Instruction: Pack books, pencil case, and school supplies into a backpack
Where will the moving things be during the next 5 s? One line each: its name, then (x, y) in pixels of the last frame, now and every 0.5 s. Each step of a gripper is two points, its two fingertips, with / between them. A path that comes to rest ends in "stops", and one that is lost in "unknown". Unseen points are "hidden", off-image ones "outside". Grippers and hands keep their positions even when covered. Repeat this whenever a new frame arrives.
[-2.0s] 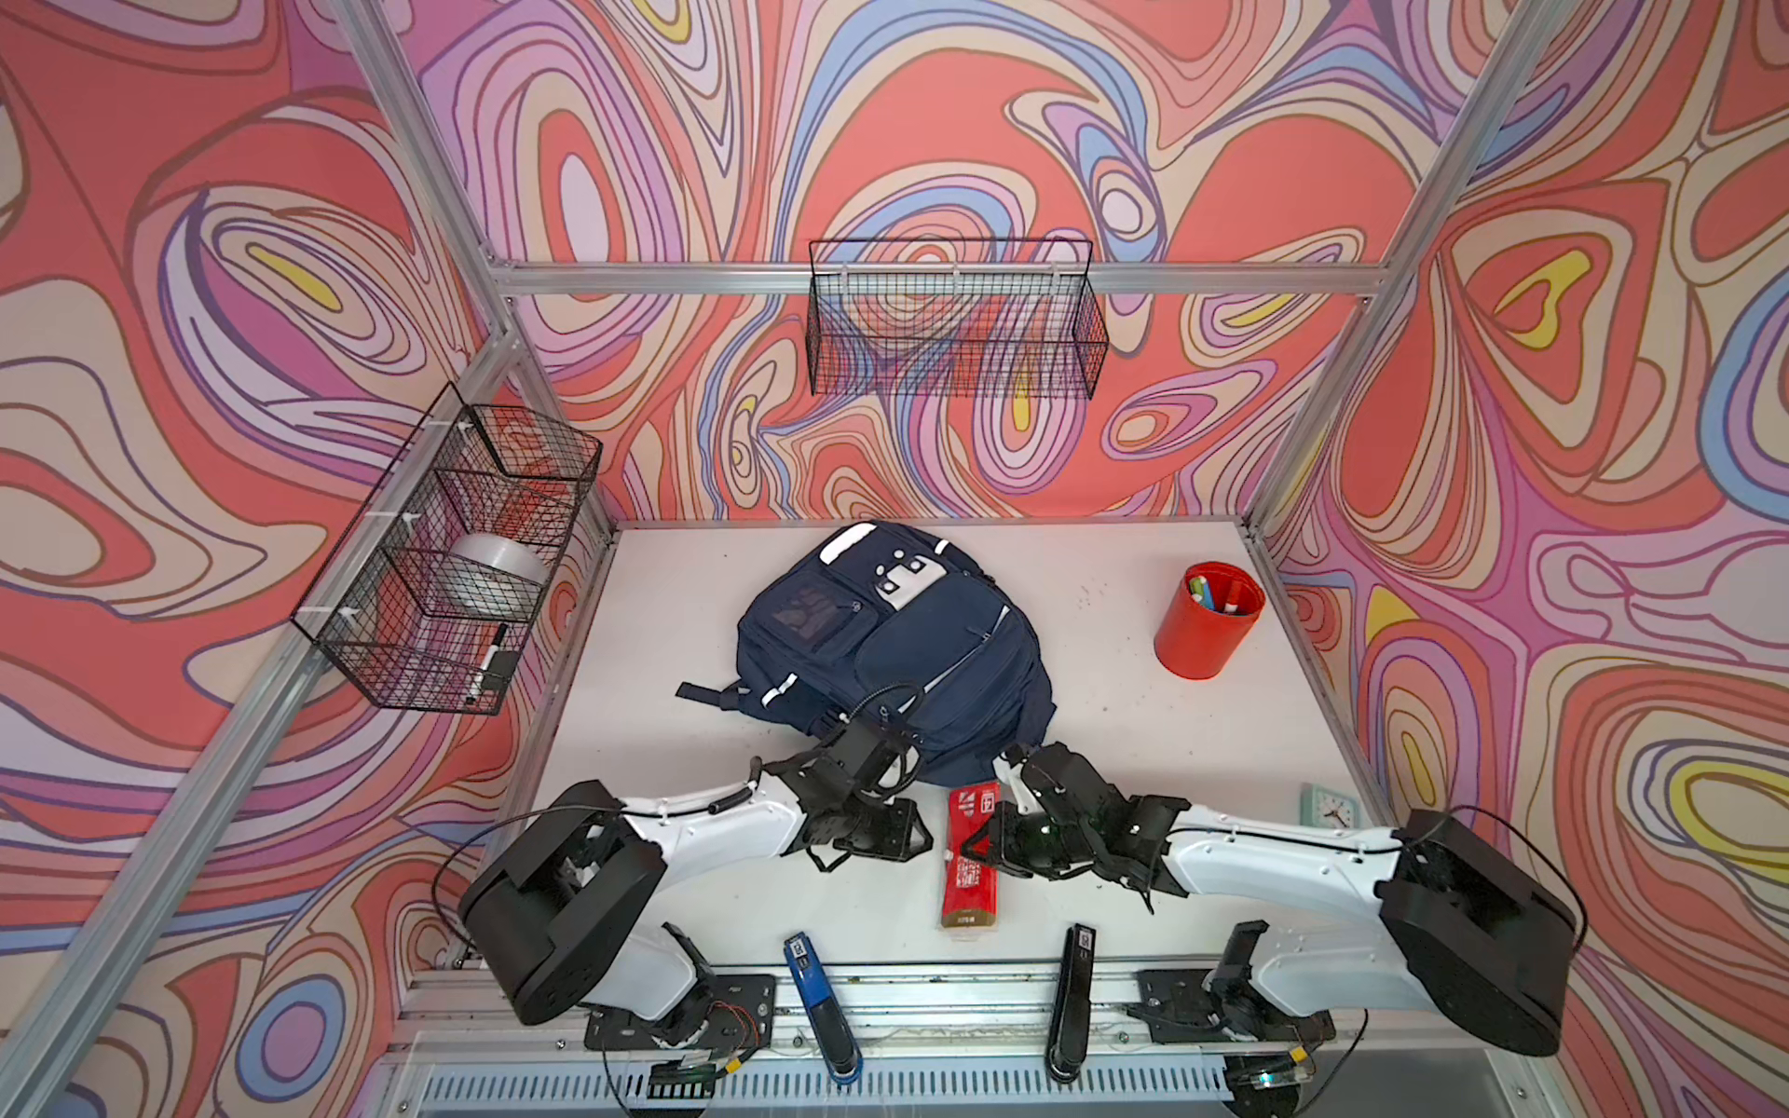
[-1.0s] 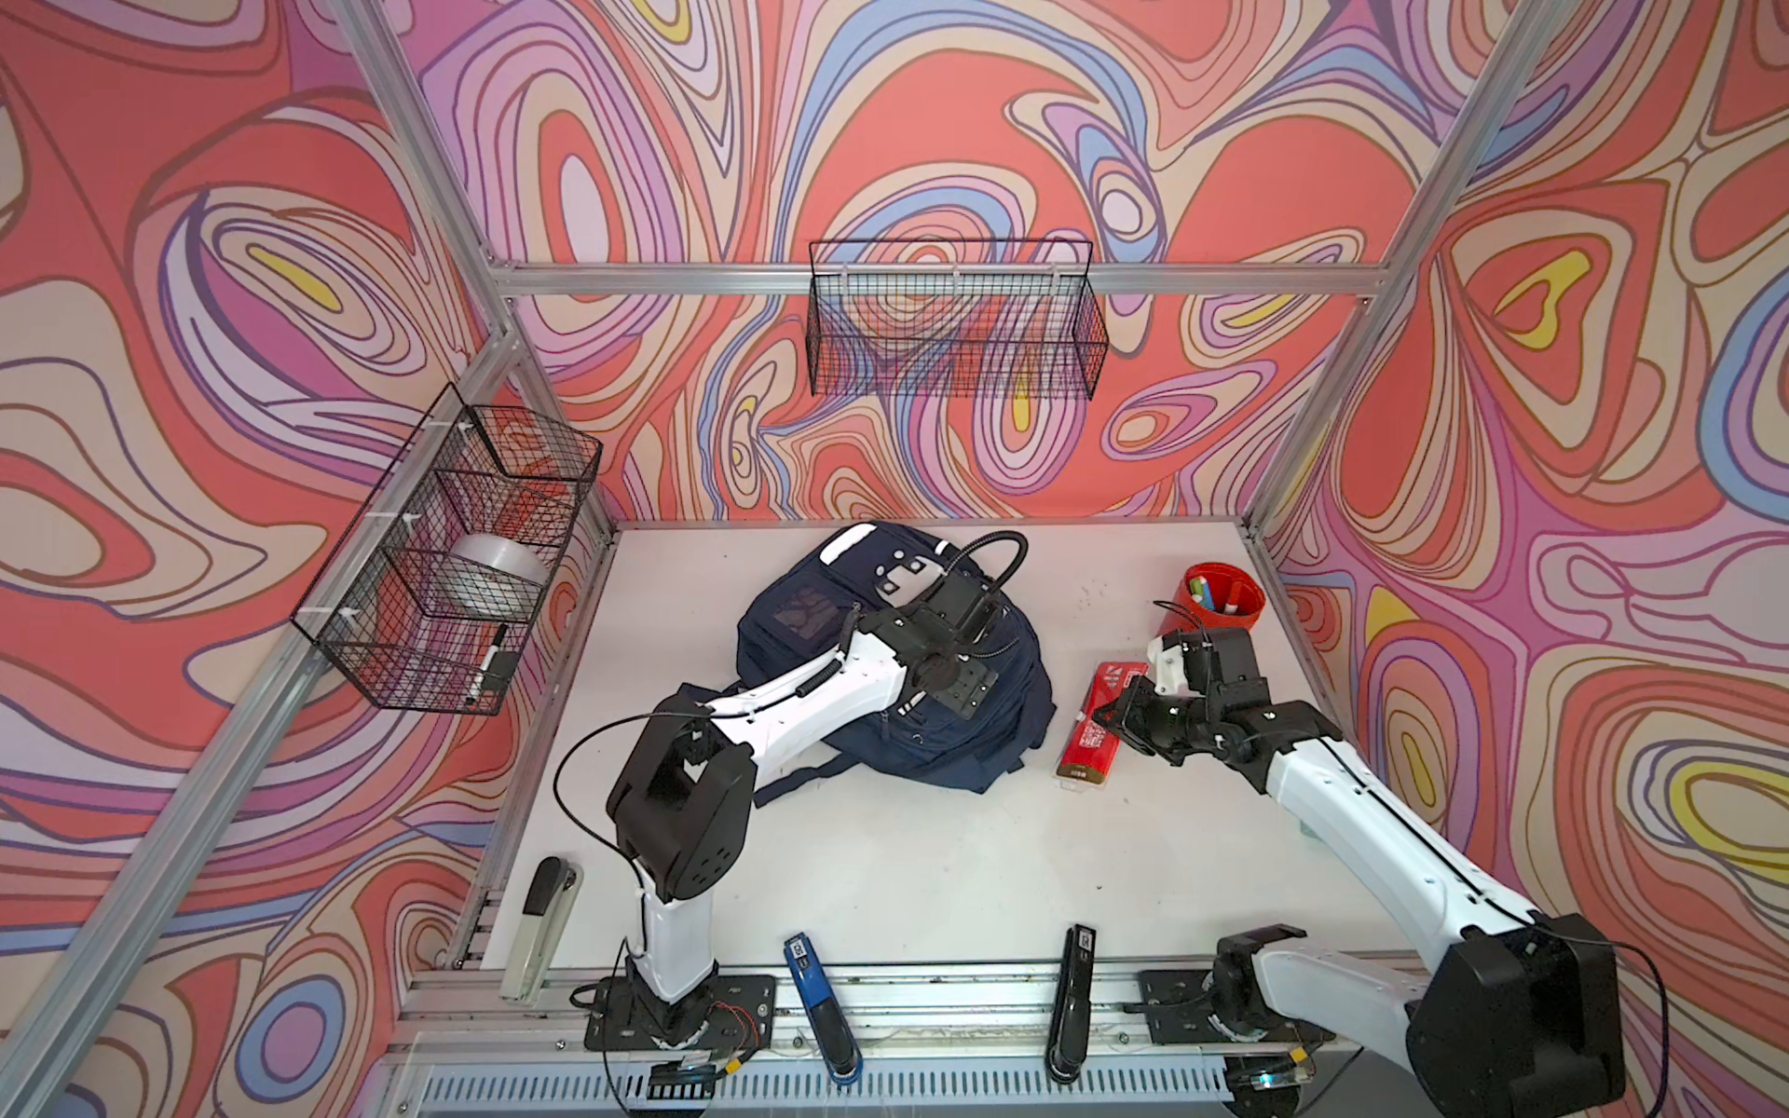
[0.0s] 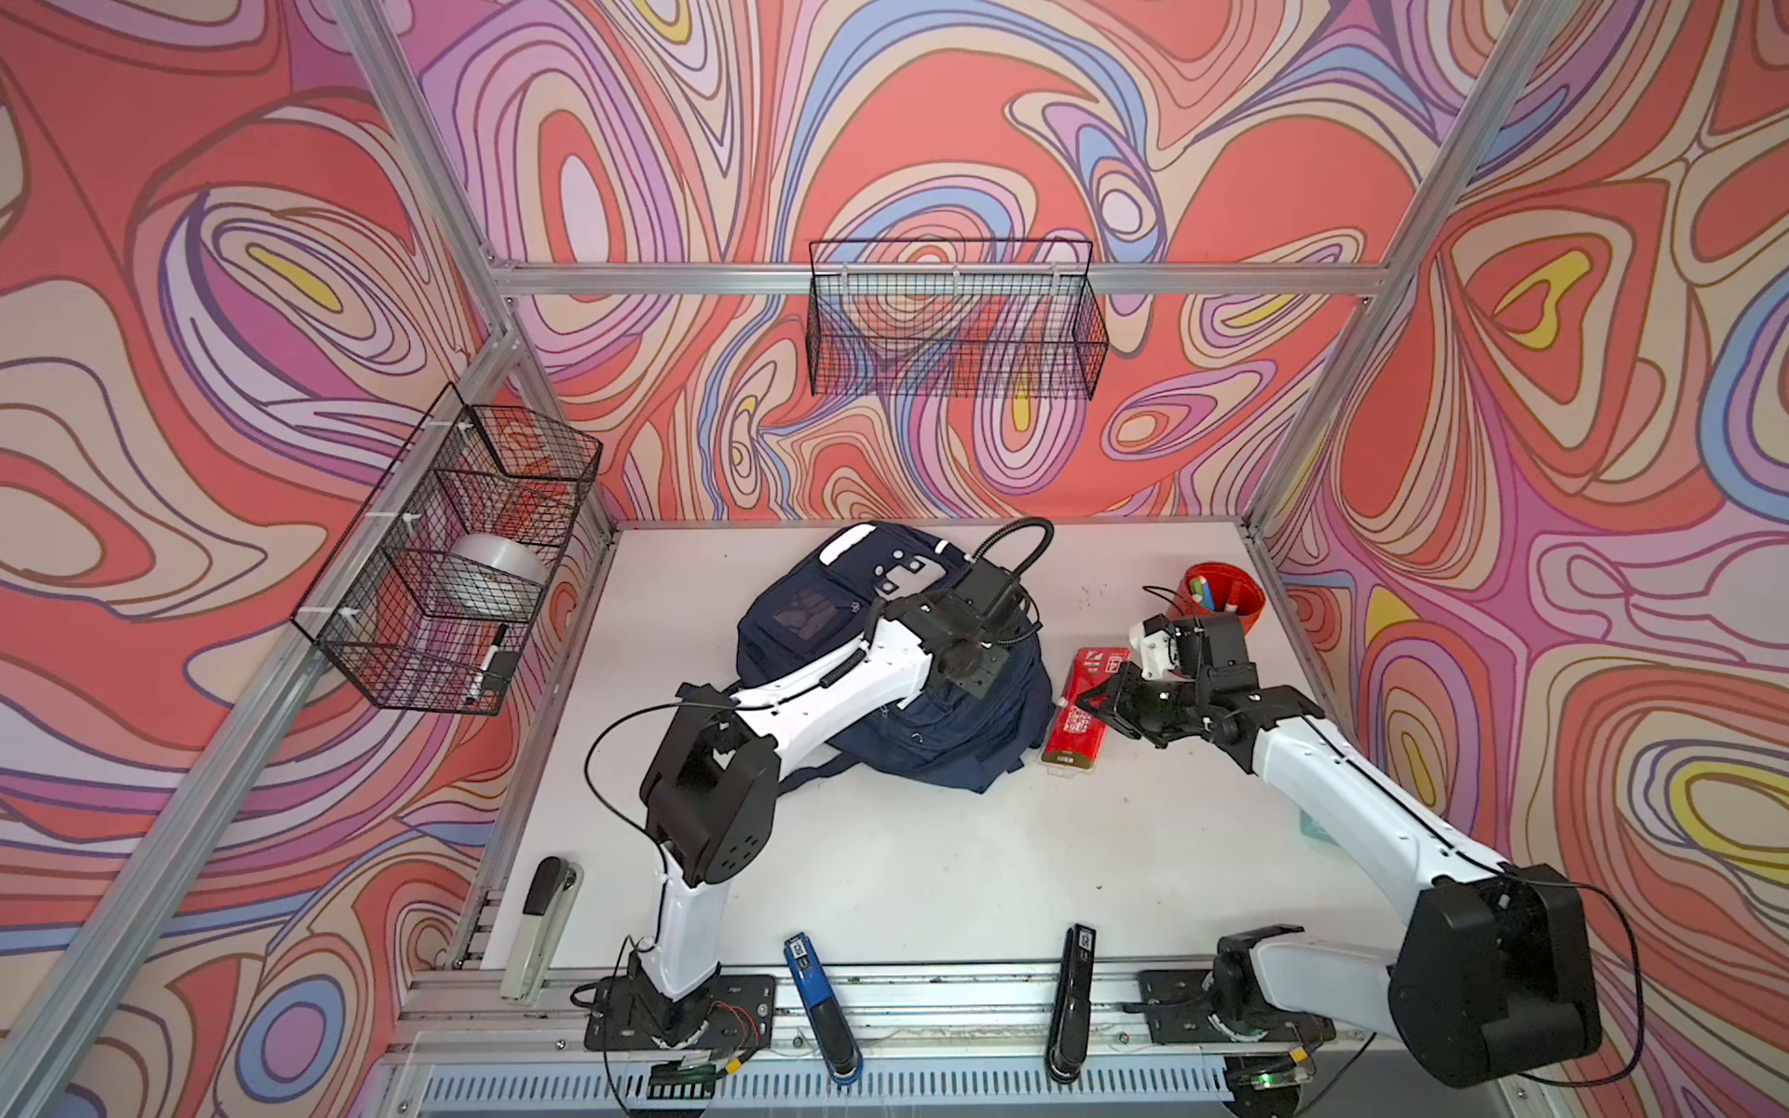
red box: (1087, 707) (1065, 665) (981, 646) hidden hidden hidden hidden hidden hidden hidden hidden
left gripper: (981, 690)/(992, 676) (942, 643)/(950, 632) (942, 620)/(950, 607) (939, 612)/(948, 598) (943, 610)/(951, 596) (950, 614)/(958, 600) (962, 616)/(970, 599) (942, 629)/(944, 603) (862, 664)/(857, 642) (855, 671)/(850, 653) (853, 684)/(849, 667)
right gripper: (1076, 699)/(1090, 707) (1057, 657)/(1071, 668) (976, 640)/(989, 651) (953, 629)/(962, 618) (946, 629)/(954, 618) (964, 676)/(972, 663) (967, 722)/(974, 708) (915, 745)/(920, 732) (881, 738)/(884, 727) stops

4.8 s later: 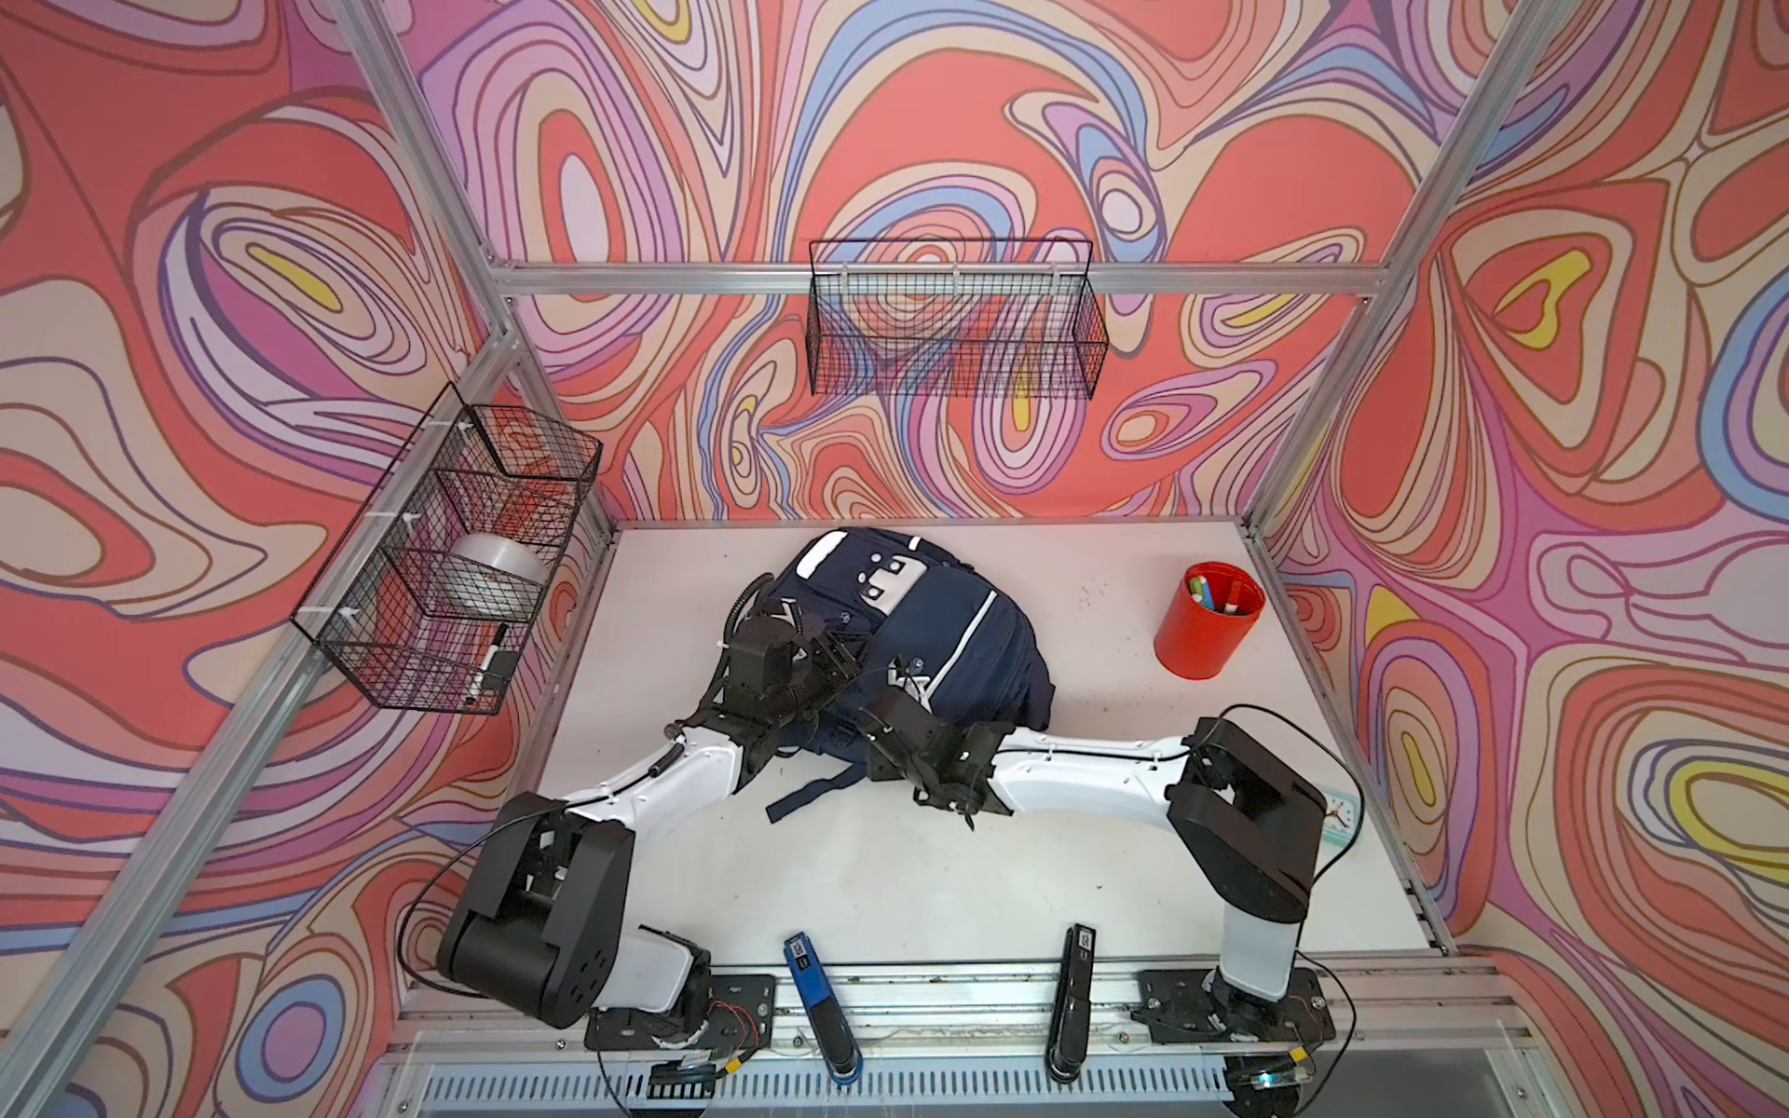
left gripper: (850, 676)/(847, 660) (858, 696)/(853, 679) (872, 701)/(866, 684) (873, 708)/(868, 693) (864, 709)/(859, 695) (855, 707)/(849, 693) (853, 703)/(847, 689) (850, 683)/(845, 669) (847, 641)/(841, 628) (874, 689)/(866, 677) (889, 724)/(881, 712)
right gripper: (864, 729)/(869, 718) (886, 732)/(892, 721) (894, 734)/(899, 723) (919, 740)/(923, 728) (954, 743)/(957, 732) (984, 721)/(987, 710) (998, 685)/(1001, 674) (1001, 684)/(1003, 672) (962, 727)/(965, 716) (938, 742)/(941, 731) (922, 751)/(924, 740)

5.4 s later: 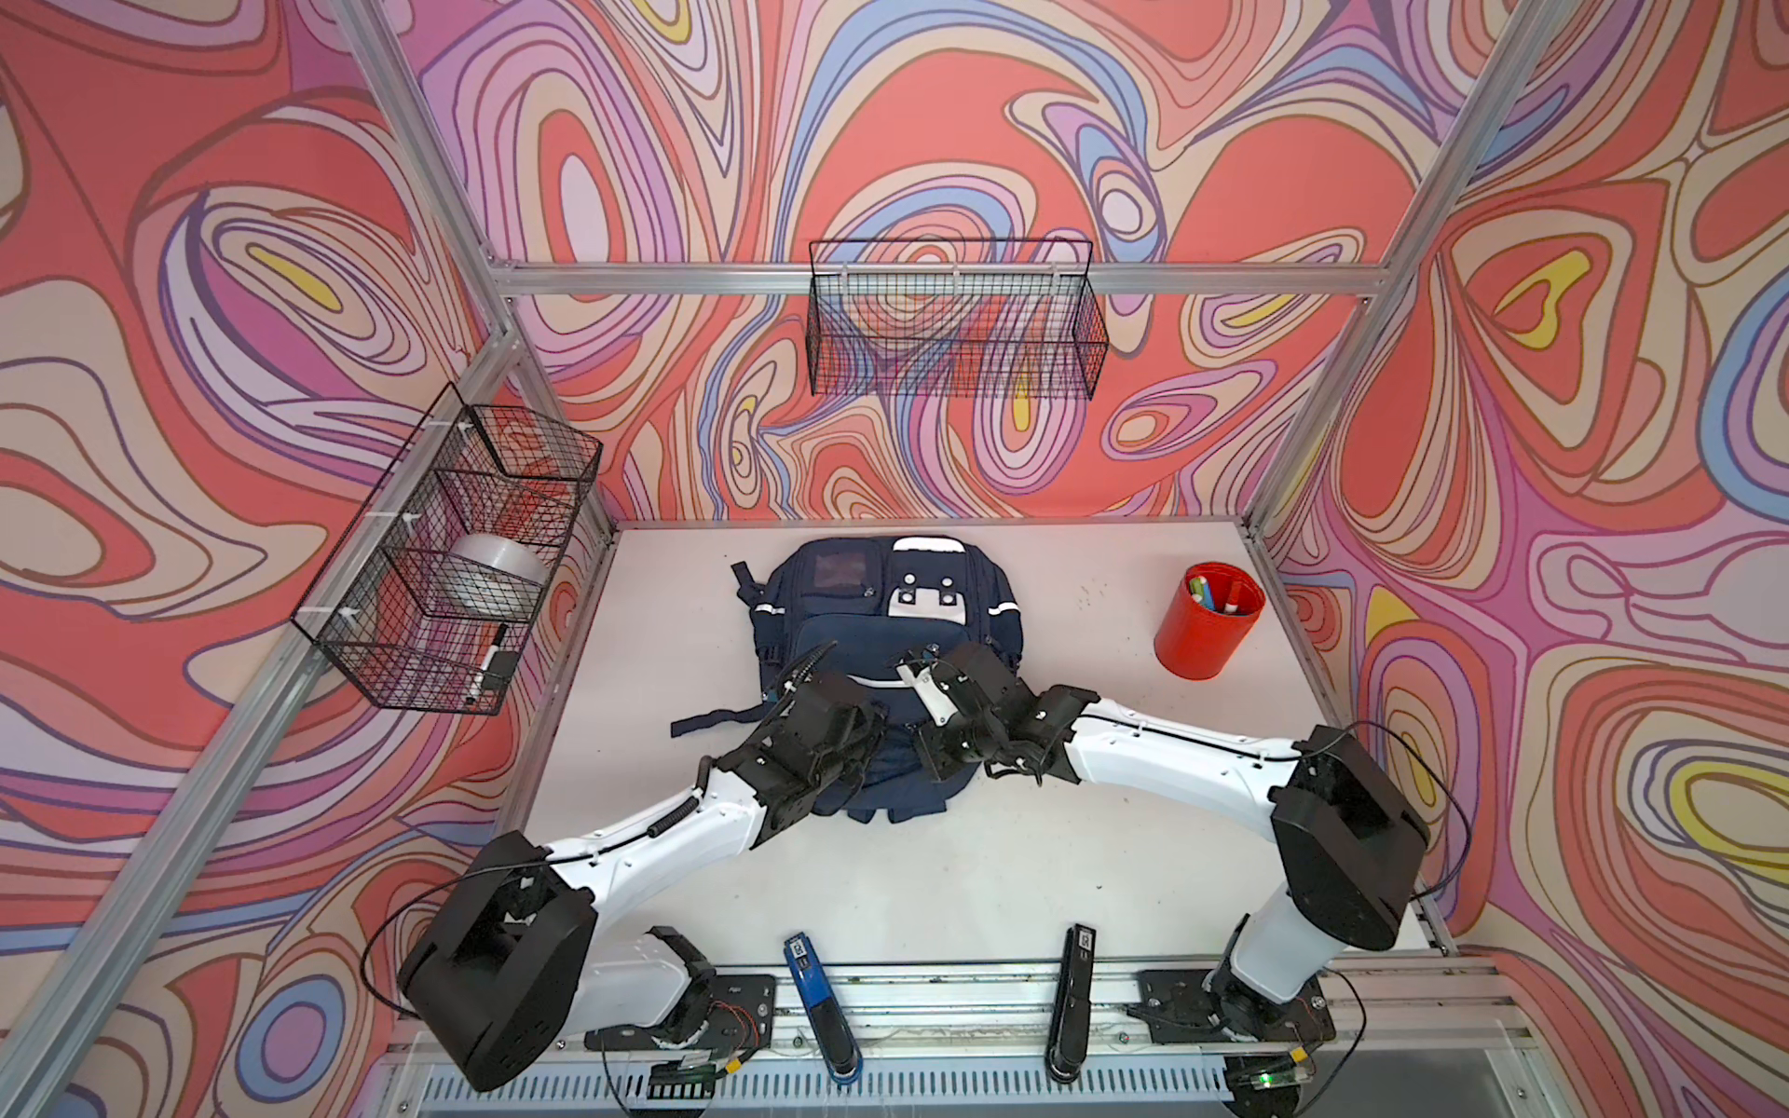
left gripper: (883, 729)/(875, 718) (867, 727)/(858, 716) (864, 724)/(855, 713) (878, 708)/(869, 694) (878, 665)/(855, 632) (827, 655)/(776, 602) (770, 672)/(675, 662) (759, 691)/(666, 686) stops
right gripper: (920, 749)/(922, 738) (967, 724)/(970, 713) (970, 682)/(973, 671) (977, 661)/(980, 650) (1001, 646)/(996, 616) (1064, 653)/(1062, 615) (1111, 685)/(1115, 646) (1118, 689)/(1125, 650) (1123, 687)/(1131, 648) stops

